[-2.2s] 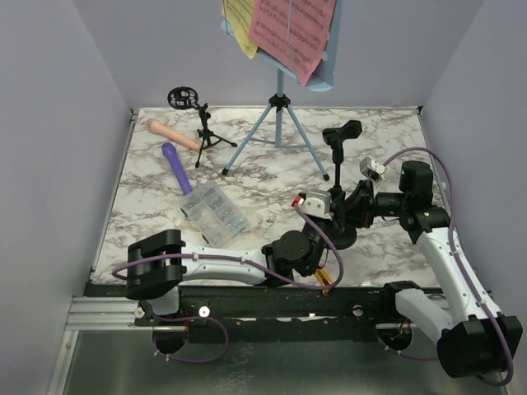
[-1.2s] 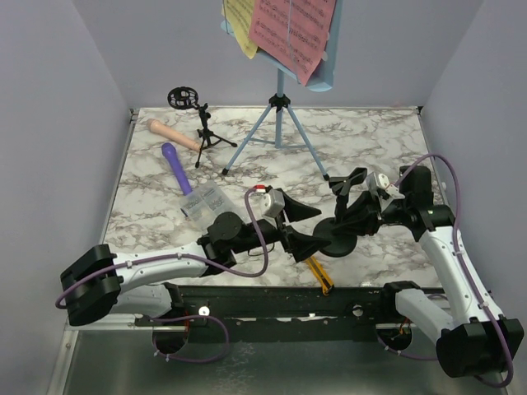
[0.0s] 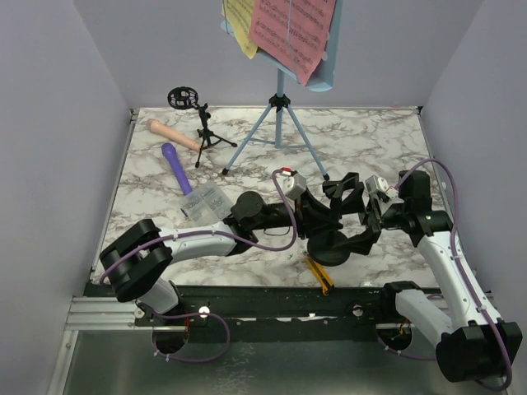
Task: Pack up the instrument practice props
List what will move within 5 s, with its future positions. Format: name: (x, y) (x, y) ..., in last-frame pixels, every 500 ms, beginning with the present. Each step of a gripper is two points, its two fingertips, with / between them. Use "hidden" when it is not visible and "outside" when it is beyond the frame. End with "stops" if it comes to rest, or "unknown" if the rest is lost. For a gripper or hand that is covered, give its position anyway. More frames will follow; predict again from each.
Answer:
black round-base microphone stand: (332, 227) (277, 199) (217, 169) (181, 161) (155, 160) (147, 159) (148, 164) stops
robot's left gripper: (342, 216)/(343, 222) (283, 185)/(287, 191) (211, 156)/(219, 157) (175, 150)/(182, 150) (146, 151)/(153, 149) (135, 148)/(142, 146) (136, 151)/(143, 148) (127, 154)/(152, 144) (130, 162)/(153, 147) (137, 164)/(157, 148) (165, 167)/(184, 156)
robot's right gripper: (333, 245)/(327, 214) (333, 240)/(332, 212) (331, 223)/(341, 199) (332, 221)/(344, 197) (333, 220)/(345, 197) (333, 221)/(346, 196) (334, 221)/(346, 196) (335, 218)/(349, 195) (335, 218)/(349, 194) (337, 217)/(352, 194) (340, 215)/(355, 192)

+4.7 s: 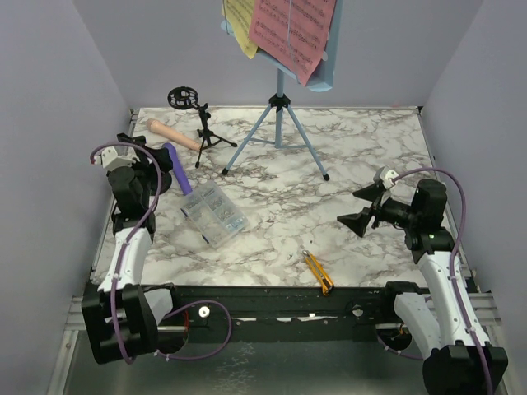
light blue tripod music stand: (282, 78) (282, 78) (282, 78) (282, 78) (282, 78) (282, 78) (282, 78) (286, 78) (303, 79) (321, 80) (327, 80)
pink sheet music: (292, 33) (292, 33) (292, 33) (292, 33) (292, 33) (292, 33) (292, 33) (297, 33) (322, 37) (349, 44) (361, 49)
yellow sheet music: (243, 22) (243, 22) (243, 22) (243, 22) (243, 22) (243, 22) (243, 22) (245, 23) (258, 28) (273, 34) (275, 41)
robot's left gripper: (145, 163)/(165, 148) (178, 174)/(194, 164) (195, 180)/(208, 176) (235, 165)/(253, 171) (243, 133)/(261, 144) (249, 117)/(262, 129) (256, 119)/(265, 127) (261, 122)/(264, 125) (275, 128)/(276, 129) (289, 142)/(290, 143) (297, 163)/(299, 164)

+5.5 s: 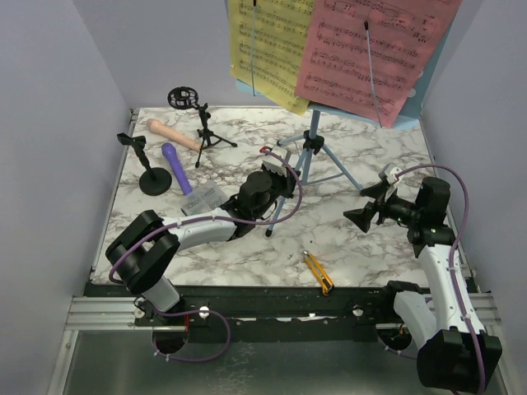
pink sheet music: (373, 54) (373, 54) (373, 54) (373, 54) (373, 54) (374, 54) (375, 54) (376, 54) (378, 54) (385, 51) (417, 33)
robot's left gripper: (297, 171)/(299, 172) (280, 179)/(305, 186) (261, 183)/(284, 189) (254, 188)/(276, 195) (249, 189)/(271, 195) (249, 190)/(271, 195) stops
robot's right gripper: (345, 212)/(362, 191) (349, 212)/(366, 192) (359, 221)/(371, 185) (373, 199)/(378, 156) (386, 148)/(409, 125) (390, 121)/(410, 122) (387, 109)/(401, 108) (389, 95)/(397, 92) (393, 79)/(398, 75) (411, 48)/(411, 48) outside

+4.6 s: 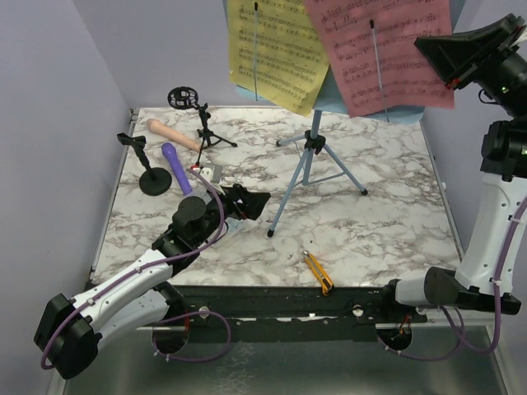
pink sheet music: (386, 50) (425, 29) (446, 44) (461, 67) (459, 98) (398, 149) (398, 160) (398, 160) (395, 159) (393, 157) (392, 157)
robot's left gripper: (247, 188)/(269, 193) (245, 188)/(267, 193) (244, 190)/(267, 194) (244, 190)/(266, 195) (241, 193)/(262, 198) (238, 197)/(260, 202) (237, 198)/(258, 202) (235, 201)/(257, 205) (235, 203)/(256, 206) (236, 202)/(257, 205) (241, 200)/(258, 201)
robot's right gripper: (419, 37)/(420, 36) outside outside outside (452, 95)/(452, 95) (404, 120)/(405, 120) (400, 162)/(401, 162) (403, 163)/(405, 164) (407, 144)/(408, 144) (413, 139)/(414, 140) (406, 143)/(423, 146)

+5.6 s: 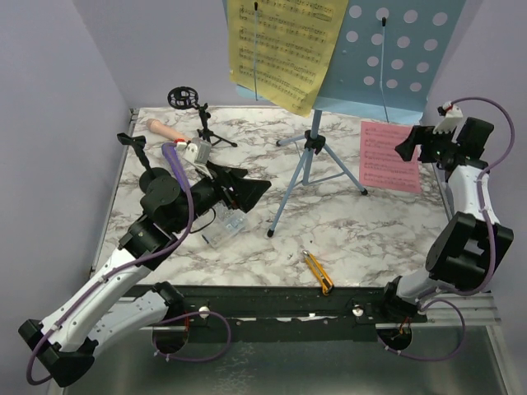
yellow sheet music: (284, 50) (284, 50) (284, 50) (284, 50) (284, 50) (284, 50) (281, 47) (290, 47) (316, 49) (353, 129) (323, 163)
robot's left gripper: (249, 171)/(270, 182) (264, 148)/(286, 163) (286, 122)/(308, 140) (314, 118)/(350, 140) (310, 104)/(349, 121) (301, 84)/(337, 95) (299, 79)/(307, 81) (298, 75)/(298, 75) (349, 104)/(349, 104) (355, 151)/(355, 151) (331, 199)/(331, 199)
robot's right gripper: (397, 148)/(421, 147) (380, 171)/(401, 169) (378, 175)/(397, 172) (377, 175)/(396, 171) (377, 175)/(395, 171) (377, 175)/(395, 171) (377, 175)/(395, 171) (377, 175)/(395, 171) (377, 175)/(395, 171) (376, 175)/(394, 171) (372, 180)/(387, 176)

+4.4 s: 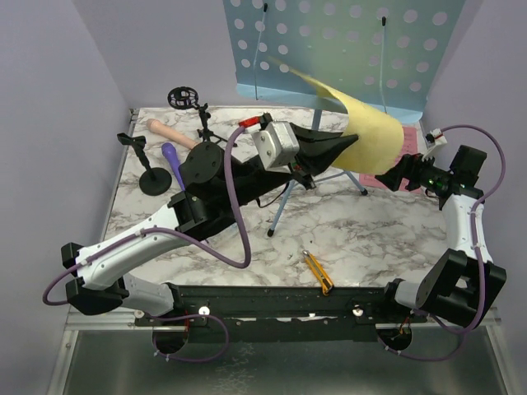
yellow sheet music: (359, 123) (333, 151) (304, 195) (314, 220) (313, 219) (321, 218) (328, 217) (332, 217) (337, 217) (358, 204) (389, 167)
robot's left gripper: (358, 135)/(358, 135) (340, 189)/(340, 189) (313, 218)/(313, 218) (314, 230)/(314, 230) (324, 229)/(324, 229) (335, 227)/(335, 227) (340, 232)/(340, 232) (344, 235)/(344, 235) (340, 237)/(352, 247) (313, 217)/(335, 236) (279, 221)/(301, 237)
robot's right gripper: (377, 175)/(395, 171) (372, 180)/(387, 177) (366, 187)/(375, 183) (353, 191)/(355, 193) (345, 194)/(353, 198) (343, 195)/(352, 204) (345, 198)/(354, 208) (349, 202)/(357, 210) (355, 207)/(356, 207) (376, 184)/(377, 184) (400, 150)/(401, 150)

